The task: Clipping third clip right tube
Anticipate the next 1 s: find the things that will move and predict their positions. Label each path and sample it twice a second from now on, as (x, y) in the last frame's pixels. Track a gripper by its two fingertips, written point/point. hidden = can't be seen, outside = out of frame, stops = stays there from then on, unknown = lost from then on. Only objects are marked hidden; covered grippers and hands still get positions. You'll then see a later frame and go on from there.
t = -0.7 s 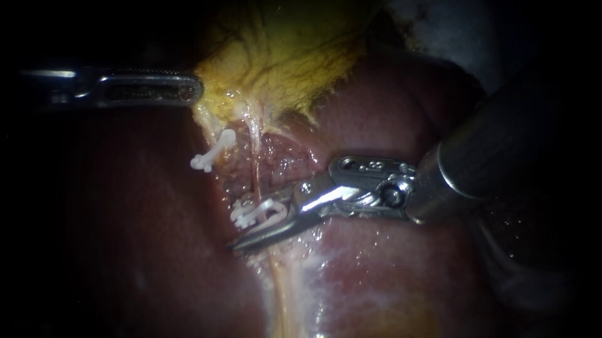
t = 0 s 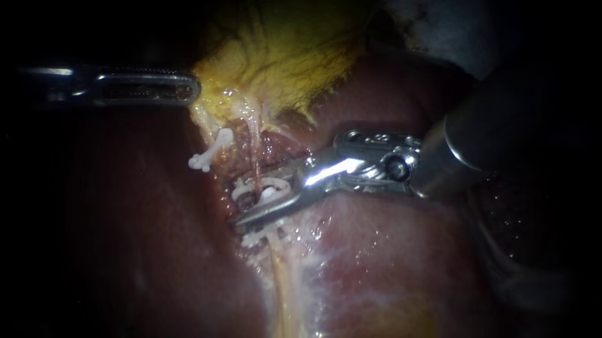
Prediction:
white surgical clip: (261, 197) (255, 181) (252, 171)
right gripper: (232, 226)/(233, 182) (224, 205)/(226, 168) (224, 195)/(218, 159)

